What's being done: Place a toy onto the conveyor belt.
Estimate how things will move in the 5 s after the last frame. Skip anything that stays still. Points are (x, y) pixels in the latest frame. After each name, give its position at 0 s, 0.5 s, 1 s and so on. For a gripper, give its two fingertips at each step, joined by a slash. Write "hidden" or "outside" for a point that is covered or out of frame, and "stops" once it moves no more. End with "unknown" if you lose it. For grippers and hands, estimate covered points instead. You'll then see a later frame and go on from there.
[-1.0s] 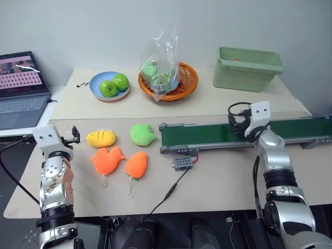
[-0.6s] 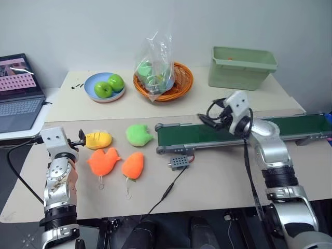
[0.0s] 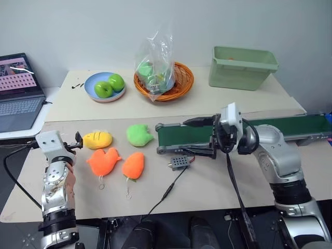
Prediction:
orange plush fish toy: (103, 162) (101, 163) (101, 163) (101, 163) (103, 162) (107, 160) (112, 158) (112, 159) (103, 147) (140, 115) (159, 129)
left gripper: (78, 132)/(77, 137) (85, 137)/(84, 141) (81, 141)/(83, 144) (107, 145)/(107, 149) (102, 154)/(102, 158) (101, 163)/(102, 166) (112, 155)/(113, 159) (111, 162)/(113, 165) (103, 152)/(105, 155) (132, 115)/(133, 118) (154, 128)/(154, 133)
right gripper: (183, 123)/(179, 148) (189, 119)/(183, 140) (189, 119)/(183, 140) (191, 122)/(184, 142) (193, 121)/(185, 141) (192, 121)/(185, 140) (193, 120)/(185, 139) (193, 120)/(185, 139) (193, 122)/(186, 140) (193, 121)/(185, 139) (196, 118)/(186, 136)

